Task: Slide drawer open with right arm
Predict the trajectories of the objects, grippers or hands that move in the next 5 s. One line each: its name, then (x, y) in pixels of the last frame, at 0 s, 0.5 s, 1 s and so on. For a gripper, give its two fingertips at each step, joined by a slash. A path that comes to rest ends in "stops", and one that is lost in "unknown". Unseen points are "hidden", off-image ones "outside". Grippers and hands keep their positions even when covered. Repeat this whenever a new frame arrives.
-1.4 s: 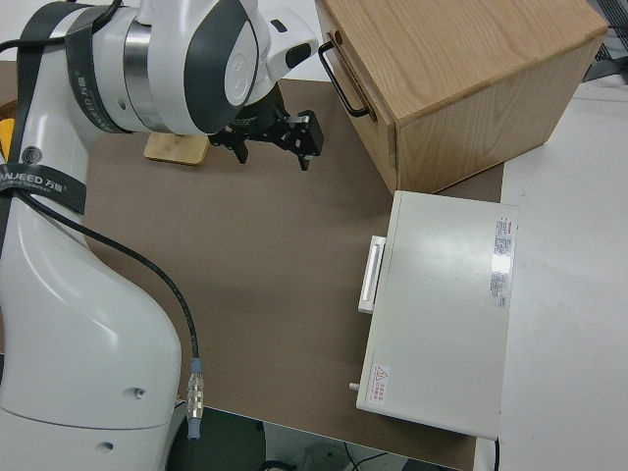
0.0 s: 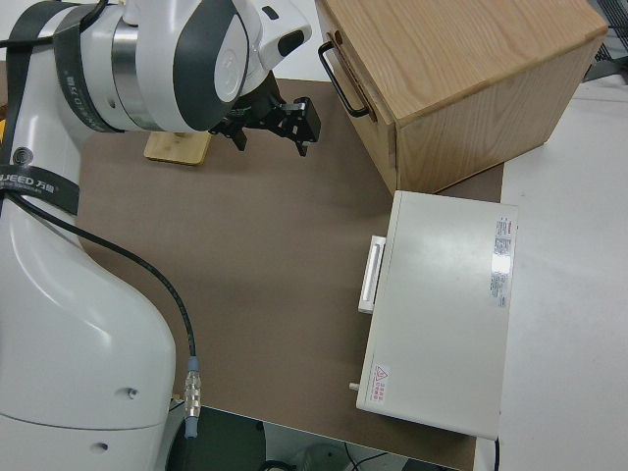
wooden drawer with black handle: (414, 63) (414, 63) (414, 63) (414, 63) (414, 63) (414, 63) (414, 63) (412, 63) (406, 66) (365, 84) (328, 100)
robot's right gripper: (304, 152)/(247, 147) (296, 131)/(245, 141) (281, 97)/(248, 123) (284, 61)/(270, 98) (286, 43)/(288, 83) (317, 45)/(322, 81) (337, 45)/(341, 78) (345, 62)/(345, 69) (333, 66)/(334, 73) (292, 85)/(293, 92) (252, 103)/(255, 109)

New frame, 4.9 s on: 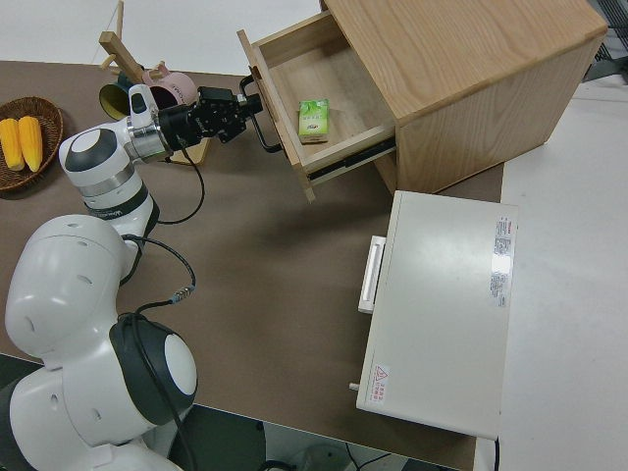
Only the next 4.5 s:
wooden drawer with black handle: (336, 97) (305, 109) (296, 113) stops
small green carton: (313, 121) (280, 135) (269, 140) (269, 143) stops
robot's right gripper: (263, 98)/(265, 104) (225, 115)/(227, 121) (216, 119)/(219, 124) (204, 114)/(212, 130) (193, 109)/(208, 138) (187, 108)/(198, 137) (153, 113)/(150, 139) (150, 118)/(123, 133) (213, 108)/(162, 113) (302, 127)/(246, 126)

